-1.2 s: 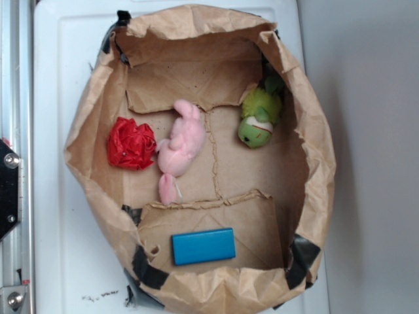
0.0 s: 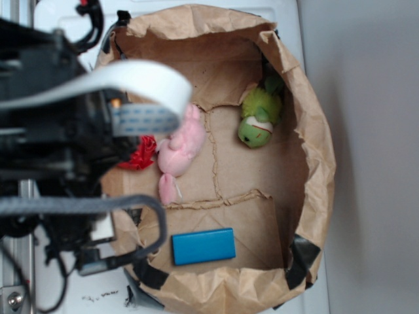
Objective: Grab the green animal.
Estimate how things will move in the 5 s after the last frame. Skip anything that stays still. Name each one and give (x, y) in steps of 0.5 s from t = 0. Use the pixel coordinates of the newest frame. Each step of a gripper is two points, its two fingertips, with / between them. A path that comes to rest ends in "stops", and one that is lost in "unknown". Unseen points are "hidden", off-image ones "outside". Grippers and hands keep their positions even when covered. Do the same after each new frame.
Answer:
black robot gripper: (98, 108)/(105, 222) (153, 101)/(170, 210) (177, 96)/(193, 205) (196, 94)/(212, 200) (223, 89)/(240, 193) (249, 85)/(268, 186) (255, 82)/(276, 180) (255, 79)/(278, 176) (231, 79)/(264, 172) (215, 80)/(255, 162) (227, 80)/(266, 159)

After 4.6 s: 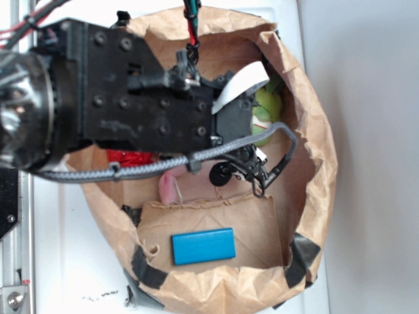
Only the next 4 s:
green plush animal: (261, 113) (261, 113) hidden hidden hidden (261, 113) (261, 114) (241, 132) (221, 139)
black robot gripper: (216, 80)/(255, 160) (230, 80)/(268, 158) (247, 80)/(287, 154) (248, 83)/(290, 150) (245, 88)/(291, 145) (244, 96)/(289, 141) (249, 103)/(283, 136) (228, 108)/(253, 162) (206, 108)/(222, 179)

